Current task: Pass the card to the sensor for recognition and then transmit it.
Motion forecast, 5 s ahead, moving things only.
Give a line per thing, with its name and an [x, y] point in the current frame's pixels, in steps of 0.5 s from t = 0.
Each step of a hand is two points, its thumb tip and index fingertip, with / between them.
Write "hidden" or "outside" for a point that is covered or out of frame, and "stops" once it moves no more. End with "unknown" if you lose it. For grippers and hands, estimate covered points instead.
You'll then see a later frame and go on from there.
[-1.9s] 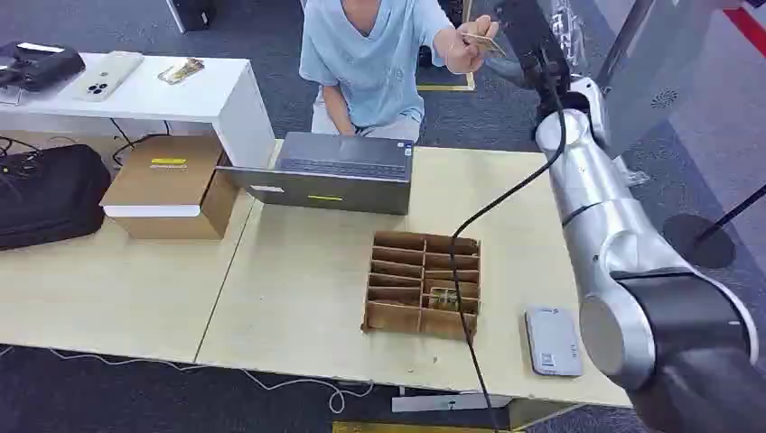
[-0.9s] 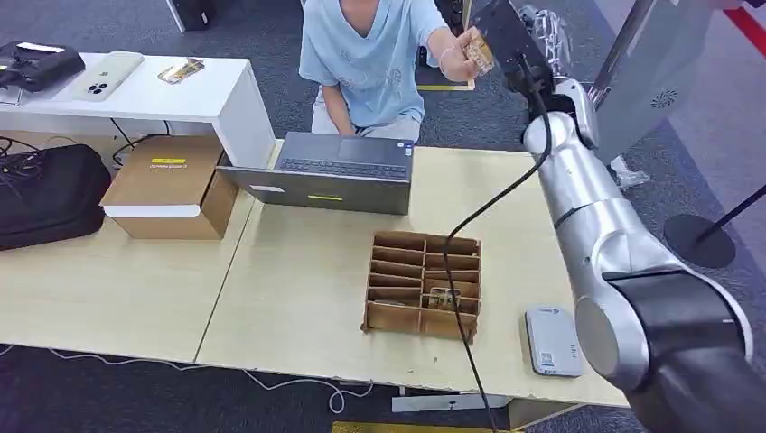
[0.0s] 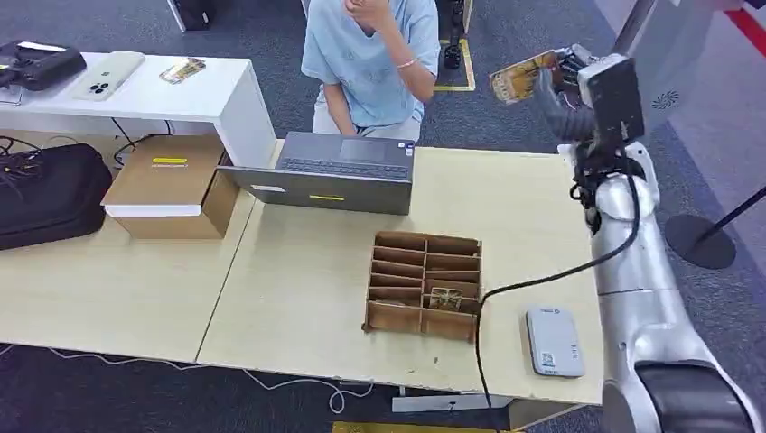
yellow printed card: [524, 78] [637, 146] [666, 221] [652, 283] [625, 295] [598, 307] [580, 319] [576, 330] [582, 338] [583, 340] [578, 322]
five-fingered robot hand: [546, 71]/[560, 55] [657, 146]/[675, 132] [686, 219]/[702, 207] [670, 281]/[685, 268] [641, 293]/[654, 280] [612, 305]/[624, 293] [594, 317]/[604, 304] [591, 328]/[600, 315] [596, 334]/[605, 322] [597, 335]/[606, 322] [594, 318]/[603, 305]
human hand on the right: [351, 12]/[347, 1] [349, 32]/[345, 28] [357, 132]/[354, 139] stops

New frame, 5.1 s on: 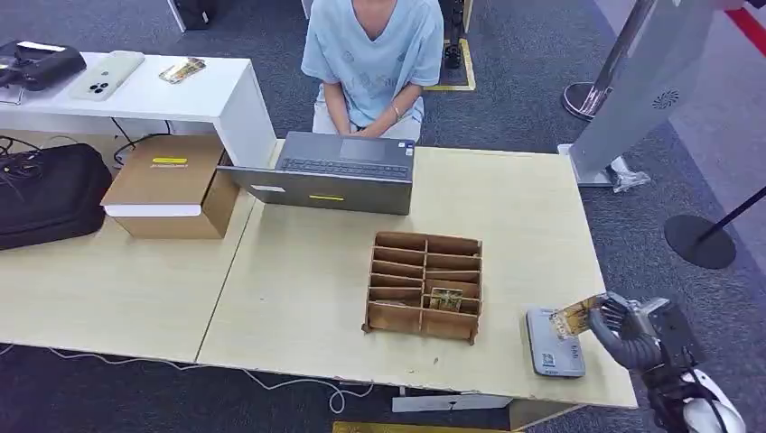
yellow printed card: [577, 317] [580, 276] [566, 216] [547, 188] [513, 168] [472, 132] [444, 86] [412, 65] [369, 59] [375, 79] [405, 86]
five-fingered robot hand: [594, 313]/[602, 300] [600, 274]/[606, 262] [582, 219]/[592, 205] [548, 194]/[552, 182] [509, 178]/[512, 165] [469, 143]/[463, 128] [443, 91]/[436, 72] [413, 66]/[406, 44] [373, 62]/[363, 39] [379, 81]/[369, 59] [409, 90]/[401, 67]

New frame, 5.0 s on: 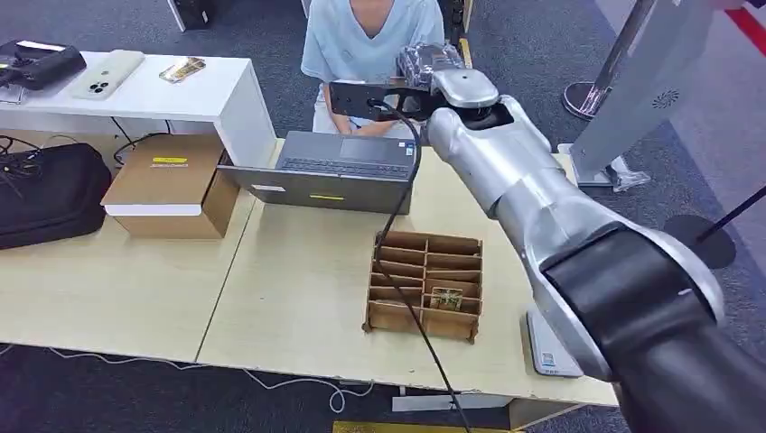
yellow printed card: [405, 86] hidden hidden [421, 91] hidden [442, 158] stops
five-fingered robot hand: [409, 90]/[401, 67] [420, 93]/[412, 70] [423, 95]/[417, 72] [425, 97]/[416, 70] [426, 105]/[425, 56] [432, 116]/[452, 43] [481, 91]/[548, 42] [547, 171]/[625, 134] [589, 245]/[676, 212] [545, 298]/[622, 238] [530, 329]/[566, 255]
human hand on the right: [356, 132]/[352, 139] [426, 130]/[412, 138] [442, 134]/[425, 145] [447, 136]/[428, 146] outside [454, 159]/[440, 169] [455, 158]/[463, 169] stops

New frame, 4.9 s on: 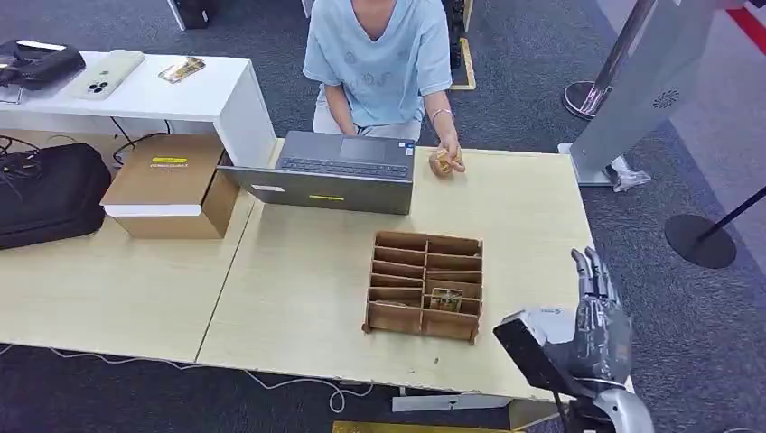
five-fingered robot hand: [534, 334]/[574, 251] [516, 311]/[531, 268] [489, 299]/[495, 263] [459, 301]/[475, 240] [448, 301]/[464, 242] [445, 300]/[458, 244] [445, 302]/[459, 251] [447, 306]/[457, 268] [450, 306]/[457, 282] [453, 310]/[461, 281] [457, 313]/[466, 280]

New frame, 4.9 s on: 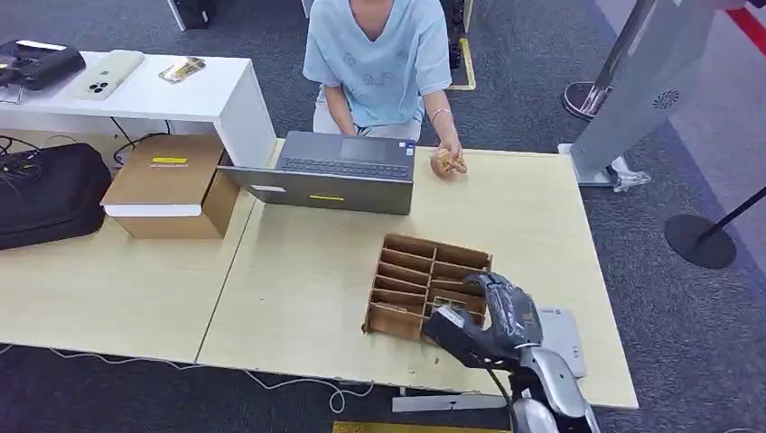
green and gold card: [449, 309] [449, 309] [449, 310] [449, 310] [449, 310] [449, 310] [449, 311] [452, 315] [457, 308] [461, 292] [453, 256]
five-fingered robot hand: [455, 312]/[464, 280] [463, 318]/[474, 283] [471, 324]/[482, 283] [470, 329]/[481, 278] [461, 329]/[469, 280] [453, 329]/[457, 283] [447, 326]/[448, 288] [451, 315]/[452, 299] [456, 308]/[457, 294] [463, 292]/[466, 278] [453, 259]/[454, 244]

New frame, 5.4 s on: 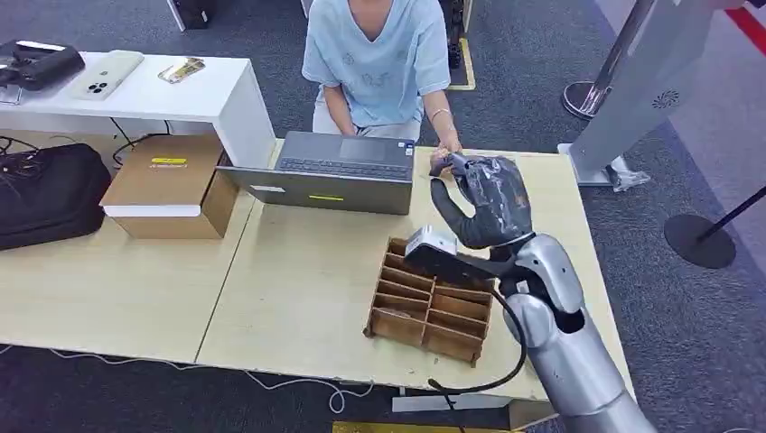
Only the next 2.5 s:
green and gold card: [444, 179] [382, 91] [365, 75] [378, 88] [387, 97] hidden
five-fingered robot hand: [436, 183]/[434, 169] [379, 93]/[376, 78] [365, 79]/[361, 59] [379, 92]/[375, 70] [387, 101]/[384, 77] [387, 104]/[384, 58]
human hand on the right: [454, 159]/[462, 170] [446, 161]/[449, 173] outside outside [427, 139]/[407, 147] [429, 139]/[409, 147]

